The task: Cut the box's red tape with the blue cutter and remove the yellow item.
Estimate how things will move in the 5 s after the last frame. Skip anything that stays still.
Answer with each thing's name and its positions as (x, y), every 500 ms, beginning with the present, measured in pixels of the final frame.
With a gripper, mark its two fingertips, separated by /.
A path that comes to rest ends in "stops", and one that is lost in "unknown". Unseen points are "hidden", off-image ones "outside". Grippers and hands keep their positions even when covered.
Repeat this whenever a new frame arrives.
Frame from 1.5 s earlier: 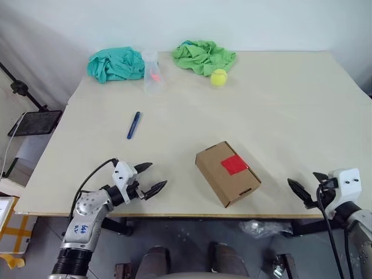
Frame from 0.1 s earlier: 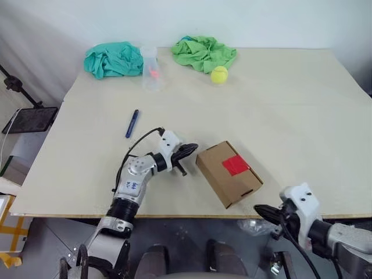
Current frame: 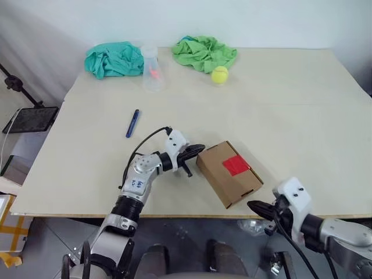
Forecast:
cardboard box with red tape: (229, 174) (232, 167) (235, 161) (238, 164) (241, 166) (243, 169) (243, 169) (243, 169) (241, 168) (240, 167) (238, 166)
blue cutter: (133, 123) (133, 123) (134, 123) hidden hidden hidden (134, 123) (133, 123) (131, 123) (132, 127) (144, 144)
left gripper: (205, 145)/(205, 147) (207, 145)/(208, 146) (209, 144)/(210, 145) (199, 134)/(204, 138) (180, 116)/(192, 124) (160, 97)/(180, 110) (121, 118)/(145, 119) (124, 126)/(135, 128) (127, 126)/(132, 127) (127, 131)/(132, 132) (139, 147)/(141, 150)
right gripper: (247, 203)/(248, 202) (253, 193)/(255, 191) (260, 182)/(261, 179) (267, 173)/(274, 166) (274, 157)/(290, 145) (282, 142)/(307, 123) (255, 130)/(274, 109) (255, 131)/(274, 110) (257, 131)/(275, 110) (245, 131)/(261, 109) (210, 133)/(222, 111)

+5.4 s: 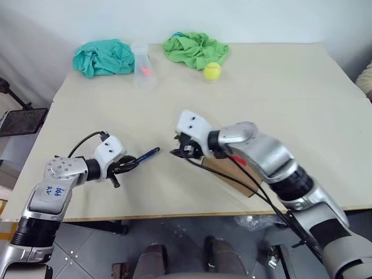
cardboard box with red tape: (236, 165) (232, 164) (230, 163) stops
blue cutter: (143, 158) (142, 160) (141, 163) (141, 165) (141, 166) (140, 166) (139, 166) (140, 170) stops
left gripper: (136, 158)/(139, 163) (138, 159)/(141, 164) (140, 160)/(143, 166) (138, 159)/(144, 168) (134, 151)/(145, 170) (135, 154)/(144, 171) (136, 161)/(141, 173) (138, 168)/(141, 173) stops
right gripper: (170, 152)/(175, 138) (161, 156)/(162, 144) (154, 160)/(153, 153) (152, 162)/(151, 158) (156, 161)/(155, 157) (158, 159)/(156, 153) (160, 157)/(157, 149) (155, 164)/(154, 156) (152, 168)/(151, 162) (154, 168)/(152, 163) (155, 167)/(154, 162)

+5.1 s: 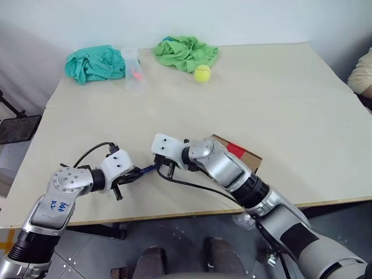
blue cutter: (142, 171) (142, 171) (142, 168) (157, 136) (173, 120) (173, 118) (173, 118) (173, 116) (174, 113) stops
left gripper: (141, 169)/(143, 173) (142, 169)/(144, 173) (142, 167)/(144, 171) (155, 135)/(157, 139) (171, 118)/(174, 123) (170, 115)/(173, 120) (170, 115)/(172, 120) (170, 115)/(172, 119) (170, 111)/(172, 116) stops
right gripper: (156, 167)/(155, 162) (145, 171)/(144, 164) (144, 169)/(142, 162) (194, 117)/(195, 115) (185, 103)/(187, 101) (174, 114)/(175, 110) (176, 112)/(176, 109) stops

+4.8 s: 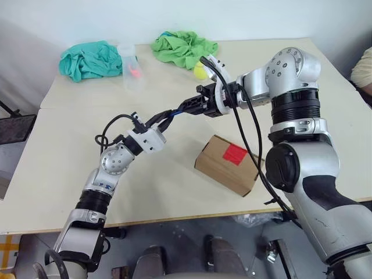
cardboard box with red tape: (230, 165) (230, 165) (231, 165) (232, 166) (236, 166) stops
blue cutter: (175, 113) (176, 112) (191, 106) (204, 99) (239, 113) (262, 122) (264, 131) (261, 135) (257, 137) (256, 140) (257, 142)
left gripper: (171, 110)/(174, 116) (171, 110)/(174, 116) (153, 115)/(164, 127) (160, 121)/(176, 137) (200, 131)/(211, 153) (225, 140)/(232, 159) (228, 152)/(232, 160) (228, 158)/(229, 160) stops
right gripper: (178, 111)/(178, 108) (178, 109)/(178, 106) (197, 103)/(198, 100) (214, 96)/(215, 93) (251, 113)/(252, 108) (274, 125)/(275, 117) (275, 133)/(276, 126) (269, 136)/(271, 131) (265, 138)/(266, 133) (264, 141)/(265, 136) (265, 143)/(267, 138)

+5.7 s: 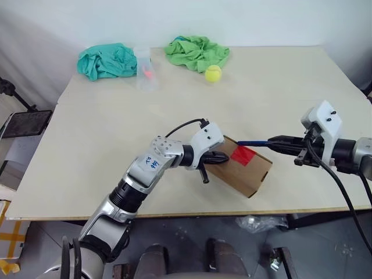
blue cutter: (259, 144) (259, 145) (261, 148) (261, 150) (260, 148) (260, 147) (263, 150) (260, 148) (267, 152) (275, 157) (274, 156)
right gripper: (266, 145)/(268, 140) (267, 146)/(269, 141) (269, 150)/(271, 145) (272, 155)/(275, 151) (271, 153)/(274, 149) (272, 153)/(274, 148) (276, 158)/(279, 153) (273, 155)/(276, 150) (283, 161)/(286, 155) (291, 168)/(294, 162) (290, 167)/(293, 161)

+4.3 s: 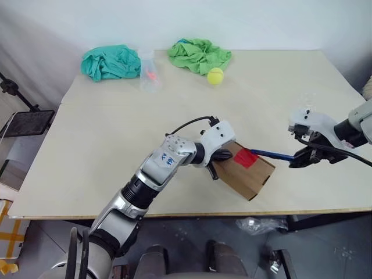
blue cutter: (273, 155) (278, 159) (268, 152) (259, 148) (270, 154) (281, 160) (290, 147) (295, 140) (301, 149) (305, 157) (309, 160)
left gripper: (232, 153)/(233, 156) (231, 153)/(232, 155) (231, 152)/(232, 155) (231, 152)/(233, 155) (232, 152)/(233, 155) (232, 152)/(233, 155) (232, 152)/(233, 155) (227, 148)/(229, 151) (216, 139)/(218, 141) (198, 137)/(199, 139) (205, 178)/(206, 180)
right gripper: (289, 166)/(291, 161) (295, 170)/(298, 164) (284, 163)/(287, 157) (274, 158)/(277, 152) (286, 164)/(289, 159) (298, 171)/(301, 165) (304, 161)/(307, 156) (303, 151)/(307, 148) (306, 149)/(313, 147) (305, 143)/(319, 139) (268, 145)/(270, 143)

